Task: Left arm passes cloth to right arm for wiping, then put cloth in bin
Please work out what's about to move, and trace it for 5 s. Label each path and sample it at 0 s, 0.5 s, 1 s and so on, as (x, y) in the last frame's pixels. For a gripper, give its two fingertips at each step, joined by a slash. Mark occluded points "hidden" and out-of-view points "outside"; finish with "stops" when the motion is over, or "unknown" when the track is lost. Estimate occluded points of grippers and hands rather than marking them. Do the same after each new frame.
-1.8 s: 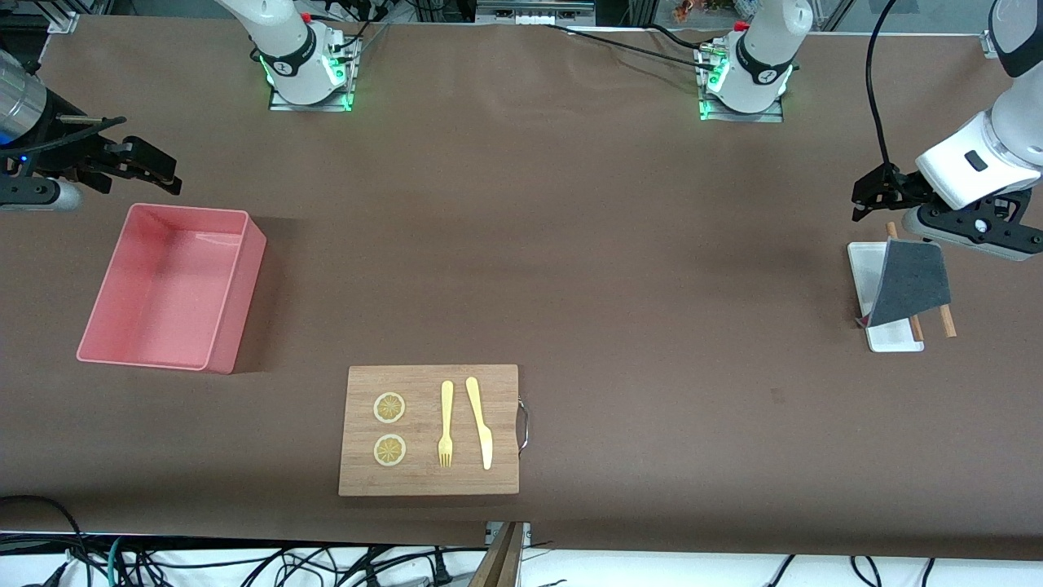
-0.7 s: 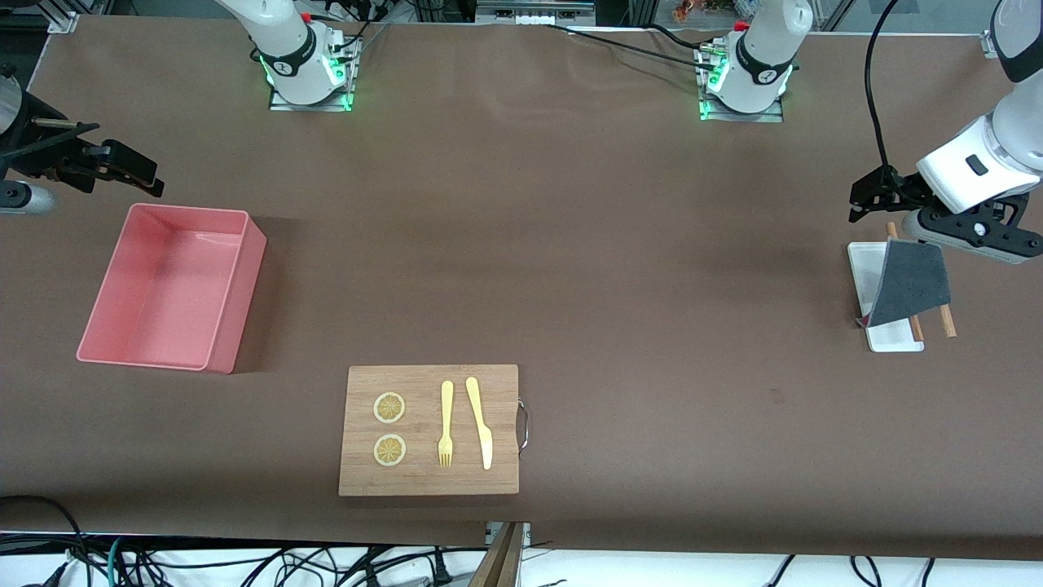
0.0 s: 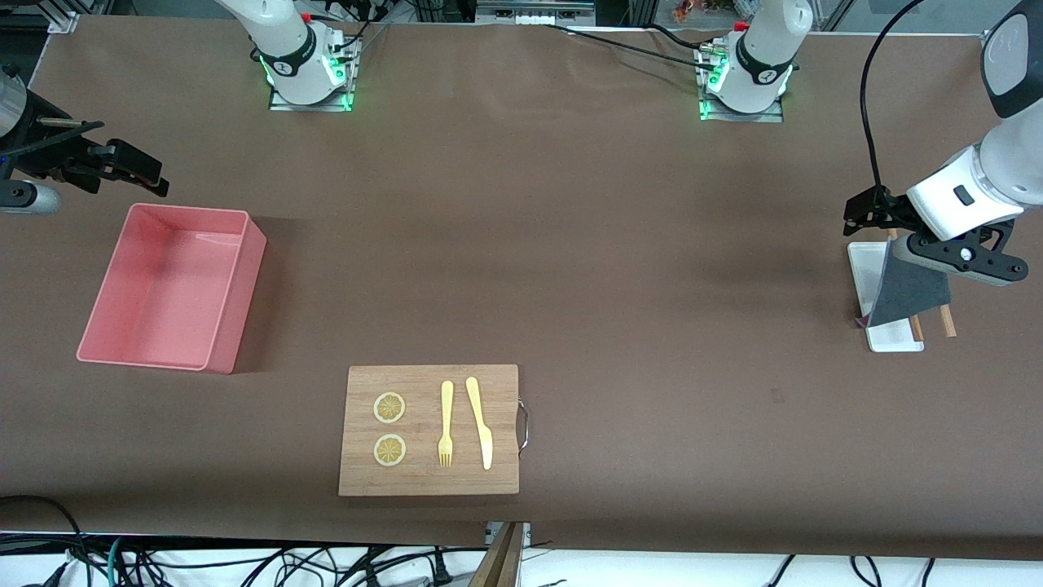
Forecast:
grey and pink cloth: (906, 280) (906, 280) (906, 280) (906, 280) (906, 280) (906, 280) (906, 280) (906, 280) (905, 281) (903, 283) (872, 265)
robot's left gripper: (849, 230)/(910, 247) (878, 225)/(942, 238) (860, 236)/(919, 243) (853, 257)/(908, 259) (866, 250)/(920, 249) (867, 246)/(922, 249) (871, 242)/(924, 247) (882, 245)/(925, 251) (901, 249)/(905, 250) (908, 253)/(909, 253) (903, 242)/(904, 242)

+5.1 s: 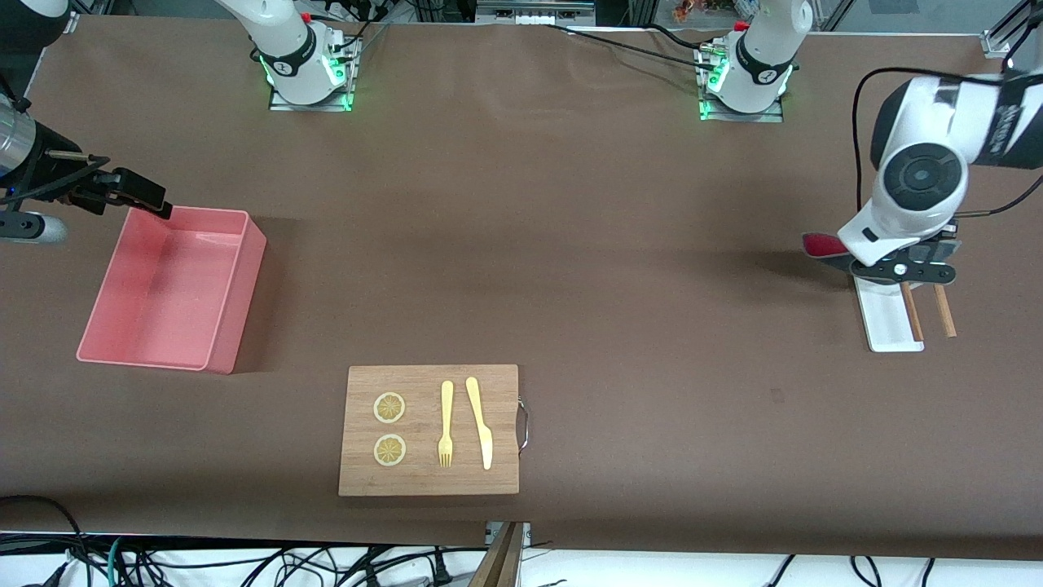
grey and pink cloth: (856, 254) (785, 260) (664, 248) (570, 245) (500, 238) (493, 232) (494, 232) (495, 231) (493, 234) (419, 298) (365, 286)
robot's left gripper: (900, 237)/(902, 237) (822, 221)/(823, 221) (687, 212)/(689, 212) (567, 215)/(568, 214) (502, 191)/(503, 190) (491, 184)/(492, 184) (491, 185)/(492, 184) (491, 185)/(492, 185) (492, 187)/(495, 187) (504, 198)/(544, 188) (614, 239)/(667, 225)
robot's right gripper: (105, 208)/(166, 213) (141, 198)/(200, 180) (241, 236)/(269, 186) (345, 275)/(345, 221) (420, 289)/(419, 232) (456, 274)/(453, 217) (477, 270)/(474, 214) (479, 260)/(478, 237) (468, 254)/(468, 252) (418, 265)/(418, 263) (328, 267)/(328, 265)

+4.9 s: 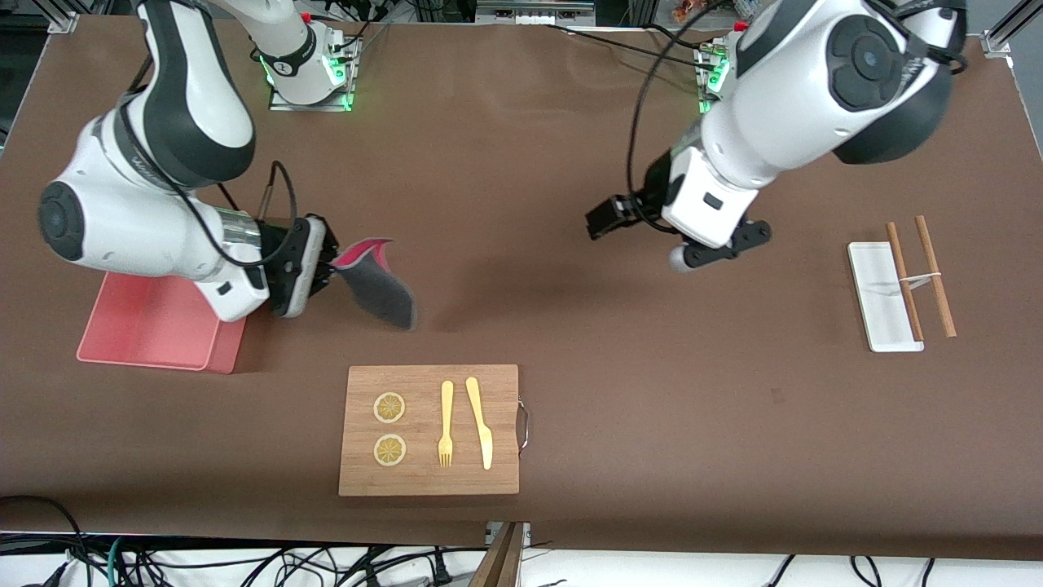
grey and pink cloth: (376, 285) (326, 289) (295, 299) (310, 311) (366, 312) (440, 310) (466, 307) (429, 309) (374, 314) (320, 320) (246, 302)
robot's left gripper: (588, 230)/(640, 215) (693, 251)/(750, 245) (776, 254)/(839, 260) (833, 235)/(899, 246) (862, 223)/(926, 236) (853, 221)/(917, 236) stops
robot's right gripper: (351, 267)/(351, 266) (274, 260)/(274, 259) (271, 267)/(272, 267) (309, 272)/(310, 272) (401, 279)/(402, 279) (489, 279)/(490, 279) (482, 282)/(483, 283) (409, 292)/(410, 293) (346, 313)/(347, 313) (275, 317)/(276, 317) (210, 281)/(211, 280)

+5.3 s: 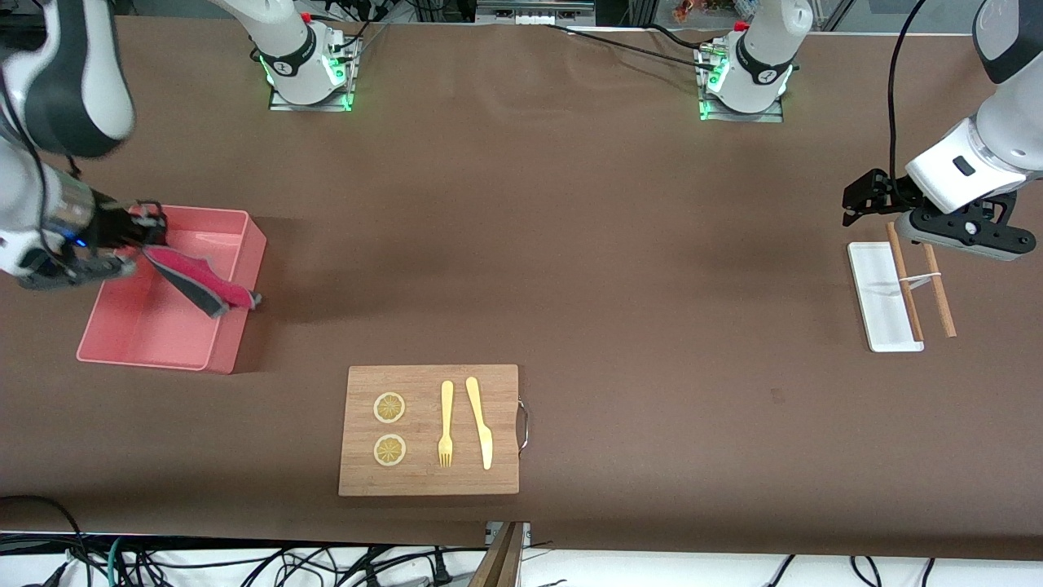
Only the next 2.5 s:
grey and pink cloth: (199, 282) (128, 231) (195, 264) (214, 274) stops
robot's right gripper: (157, 243)/(158, 242) (90, 191)/(91, 191) (95, 199)/(119, 198) (79, 193)/(143, 189) (118, 183)/(178, 174) (123, 180)/(181, 171)

